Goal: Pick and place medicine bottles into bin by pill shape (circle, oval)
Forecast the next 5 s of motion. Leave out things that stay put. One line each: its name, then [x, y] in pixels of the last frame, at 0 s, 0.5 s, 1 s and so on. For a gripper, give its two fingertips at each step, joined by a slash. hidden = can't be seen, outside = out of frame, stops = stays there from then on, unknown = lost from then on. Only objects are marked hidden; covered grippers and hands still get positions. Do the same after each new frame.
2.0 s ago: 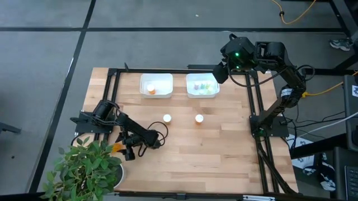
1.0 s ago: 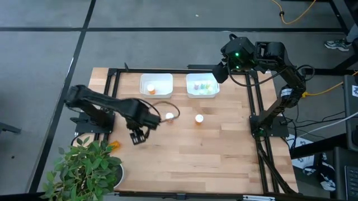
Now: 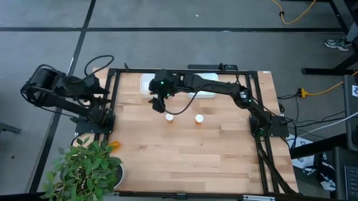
orange pill bottle with white cap: [114, 146] [114, 146] [114, 146] [114, 146] [114, 146] [115, 146] [116, 146] [114, 143] [116, 144] [124, 159] [128, 164]
robot's left gripper: [110, 93]/[112, 101] [107, 100]/[108, 108] [103, 128]/[103, 133] [99, 135]/[100, 138] [104, 141]/[104, 141] [107, 145]/[107, 145] [110, 150]/[110, 150] [128, 141]/[128, 141] [109, 140]/[109, 140] [127, 143]/[127, 143] [116, 153]/[116, 153]
robot's right gripper: [149, 102]/[150, 95] [142, 110]/[143, 102] [152, 101]/[155, 93] [185, 79]/[191, 72] [203, 72]/[210, 65] [205, 73]/[212, 67] [205, 74]/[213, 67] [205, 75]/[212, 68] stops

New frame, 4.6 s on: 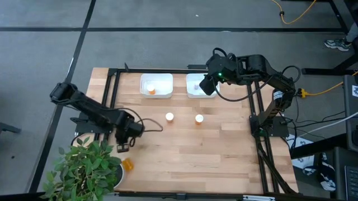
orange pill bottle with white cap: [127, 164] [129, 164] [133, 167] [139, 170] [140, 170] [142, 170] hidden [162, 140] stops
robot's left gripper: [121, 144]/[121, 144] [117, 156]/[117, 156] [135, 161]/[135, 161] [140, 156]/[140, 156] [133, 169]/[133, 169] [139, 172]/[139, 172] [151, 155]/[151, 155] [149, 137]/[149, 137] [139, 121]/[139, 121] [128, 119]/[128, 119] [122, 114]/[122, 114]
robot's right gripper: [205, 76]/[211, 69] [204, 77]/[211, 70] [204, 78]/[210, 71] [204, 78]/[210, 71] [204, 79]/[210, 72] [203, 80]/[210, 73] [204, 81]/[210, 73] [202, 95]/[207, 88] [170, 131]/[174, 123] [148, 137]/[151, 128] [155, 141]/[160, 134]

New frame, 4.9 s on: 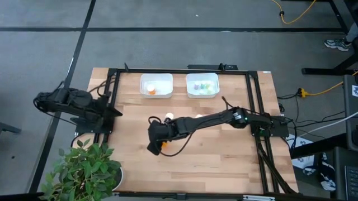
robot's right gripper: [152, 140]/[156, 133] [156, 141]/[162, 135] [157, 141]/[163, 136] [156, 140]/[162, 135] [158, 141]/[164, 136] [161, 143]/[166, 137] [161, 142]/[166, 136] [156, 139]/[162, 133] [155, 139]/[162, 132] [152, 138]/[159, 130] [154, 137]/[160, 130]

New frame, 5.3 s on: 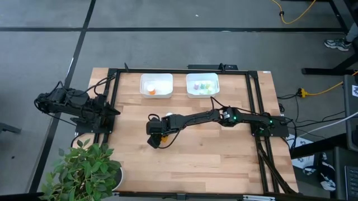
orange pill bottle with white cap: [163, 137] [162, 136] hidden [162, 112] [166, 109] [164, 101] [162, 92] [160, 86] stops
robot's right gripper: [155, 137]/[159, 131] [152, 137]/[157, 132] [146, 117]/[152, 111] [156, 109]/[165, 106] [162, 105]/[170, 103] [154, 88]/[162, 86] [153, 84]/[160, 82] [156, 83]/[163, 80] [153, 83]/[161, 79] [154, 83]/[160, 80] [152, 81]/[158, 78]

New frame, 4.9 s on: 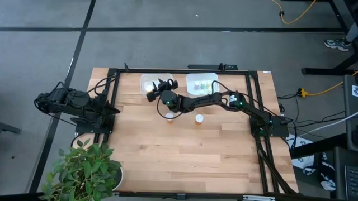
orange pill bottle with white cap: [158, 85] hidden [167, 86] stops
robot's left gripper: [120, 112]/[120, 112] [120, 112]/[120, 112] [120, 112]/[120, 112] [120, 112]/[120, 112] [120, 112]/[120, 112] [128, 111]/[128, 111] [145, 120]/[145, 120] [148, 118]/[148, 118] [146, 114]/[146, 114] stops
robot's right gripper: [153, 81]/[159, 79] [152, 77]/[158, 74] [175, 97]/[182, 94] [193, 134]/[200, 133] [194, 129]/[204, 128] [191, 123]/[204, 121] [190, 123]/[203, 122] [190, 124]/[203, 121] [197, 125]/[209, 122] [195, 123]/[206, 119] [194, 123]/[204, 118]

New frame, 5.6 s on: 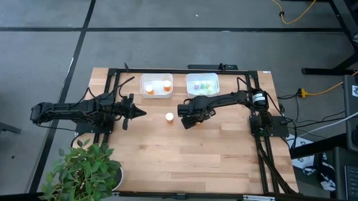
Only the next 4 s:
orange pill bottle with white cap: [199, 119] hidden hidden [150, 81] hidden hidden hidden hidden hidden
robot's right gripper: [195, 124]/[202, 120] [178, 108]/[185, 105] [157, 78]/[163, 76] [149, 81]/[154, 80] [162, 90]/[168, 87] [161, 89]/[166, 86] [165, 90]/[171, 86] stops

